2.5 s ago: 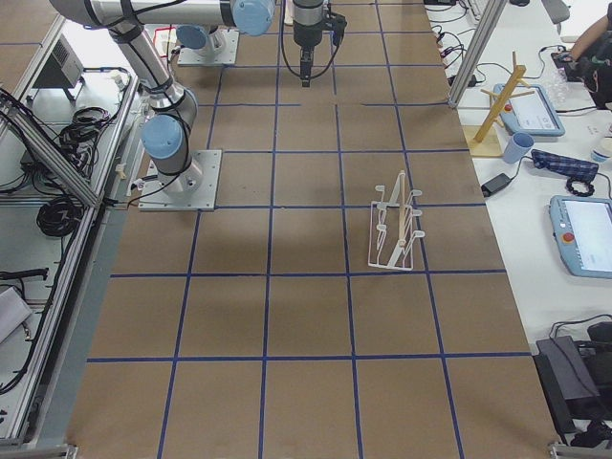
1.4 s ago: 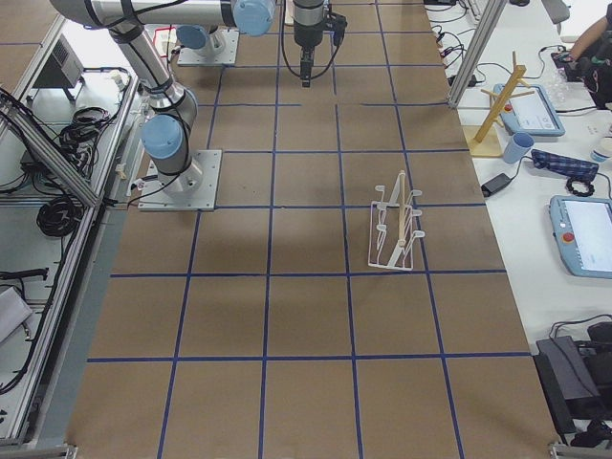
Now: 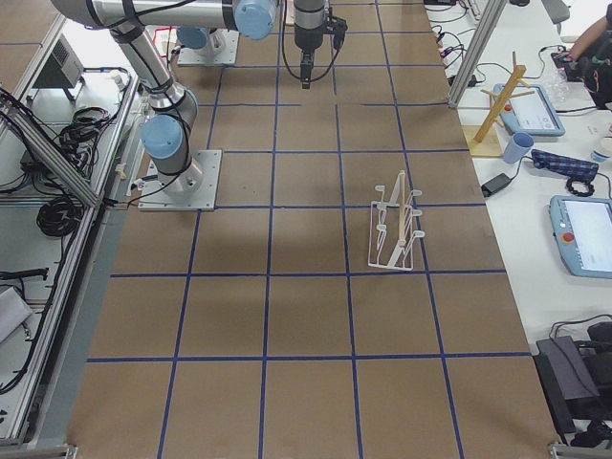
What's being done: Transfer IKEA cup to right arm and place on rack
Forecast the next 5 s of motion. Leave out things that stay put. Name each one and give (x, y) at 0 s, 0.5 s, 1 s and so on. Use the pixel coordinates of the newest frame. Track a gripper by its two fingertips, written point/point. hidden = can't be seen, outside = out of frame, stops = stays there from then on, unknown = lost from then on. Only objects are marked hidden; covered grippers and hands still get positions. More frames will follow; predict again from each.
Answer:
robot's right gripper: (309, 68)/(306, 88) (309, 68)/(306, 89) (316, 58)/(311, 82) (335, 20)/(328, 51) outside/(334, 29) outside/(332, 27) outside/(330, 26) outside/(327, 20) outside/(328, 12) outside/(331, 14) outside/(338, 9)

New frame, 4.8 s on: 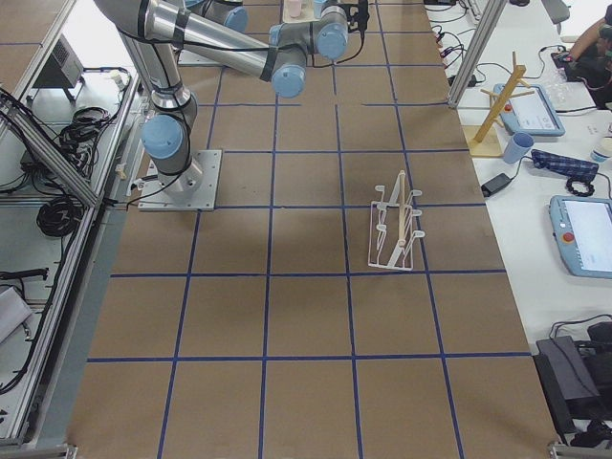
robot's right gripper: outside/(336, 13) outside/(337, 5) outside outside/(331, 1) outside/(328, 1) outside/(328, 4) outside/(328, 5) outside outside outside outside

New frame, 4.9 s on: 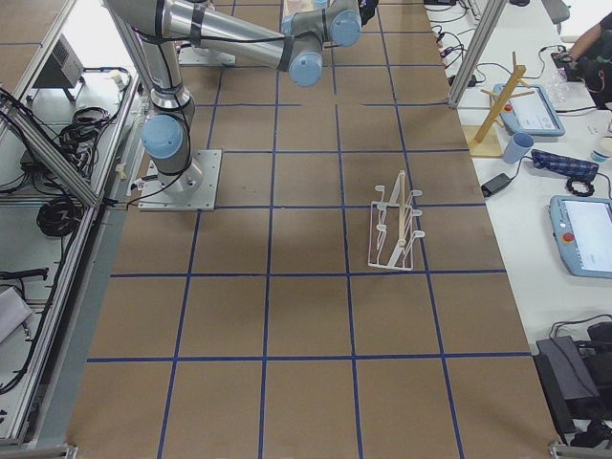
pale grey IKEA cup: hidden hidden hidden hidden hidden (349, 58) (341, 98) (346, 127) (356, 151) (365, 165) (370, 173)
robot's left gripper: outside outside outside outside outside (334, 6)/(336, 11) outside/(336, 0) outside stops
robot's right gripper: outside outside outside outside (357, 5)/(350, 25) (360, 47)/(353, 65) (347, 85)/(343, 100) (349, 112)/(348, 125) (357, 138)/(359, 152) (371, 156)/(374, 169) (375, 164)/(378, 178)

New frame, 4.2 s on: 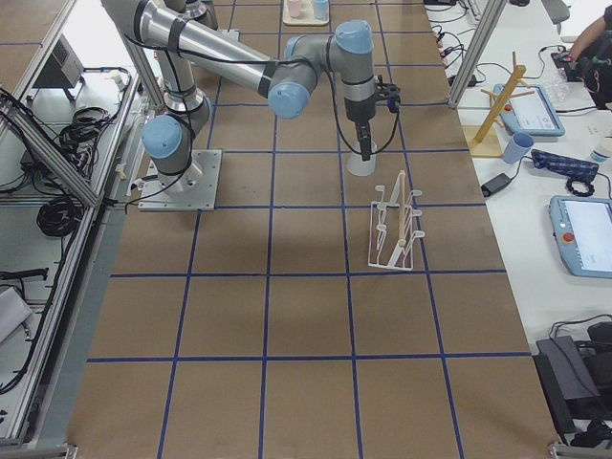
pale grey IKEA cup: (361, 161) (367, 168) (373, 176) (377, 183) (379, 189) (379, 193) (376, 194) stops
robot's right gripper: (364, 146)/(367, 160) (373, 159)/(376, 173) (376, 166)/(380, 180) (380, 169)/(384, 183) (382, 174)/(385, 189) (381, 180)/(384, 195) (381, 182)/(384, 198) (381, 183)/(384, 199) (380, 176)/(384, 198) (369, 154)/(373, 177) (345, 113)/(345, 137)

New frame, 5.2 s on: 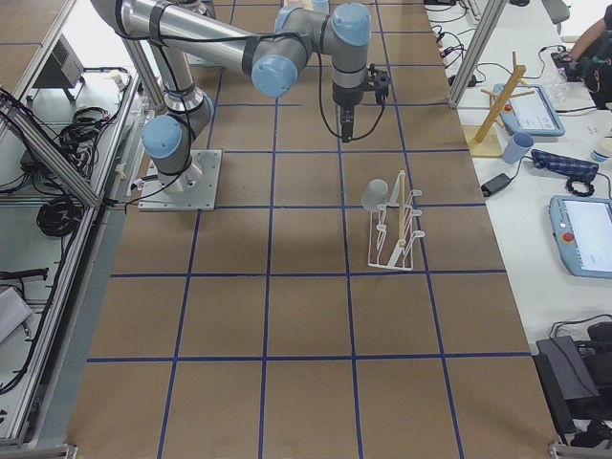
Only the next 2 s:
robot's right gripper: (340, 98)/(340, 122) (317, 67)/(318, 89) (305, 67)/(305, 89) (299, 76)/(298, 95) (298, 68)/(296, 88)

